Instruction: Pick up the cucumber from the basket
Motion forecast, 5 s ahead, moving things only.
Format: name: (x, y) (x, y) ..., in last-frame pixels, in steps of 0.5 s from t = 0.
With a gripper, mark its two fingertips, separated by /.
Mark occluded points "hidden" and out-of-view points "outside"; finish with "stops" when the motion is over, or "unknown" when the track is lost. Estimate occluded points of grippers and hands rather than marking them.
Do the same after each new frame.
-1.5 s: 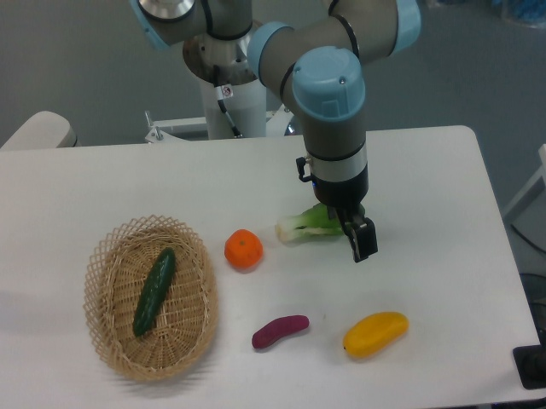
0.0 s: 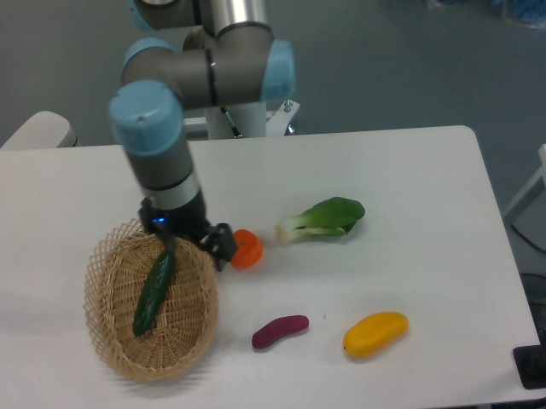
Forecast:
dark green cucumber: (154, 291) (154, 291) (154, 291) (154, 292) (154, 292) (156, 296) (203, 290) (280, 267) (348, 244) (378, 234) (381, 234)
gripper: (220, 264)/(172, 250) (185, 266)/(140, 256) (175, 285)/(133, 271) (176, 286)/(136, 272) (171, 286)/(149, 279) (169, 286)/(152, 280) (213, 286)/(195, 277) (293, 258)/(274, 249) (379, 230)/(360, 218) (403, 226)/(385, 214) (401, 228)/(383, 215)

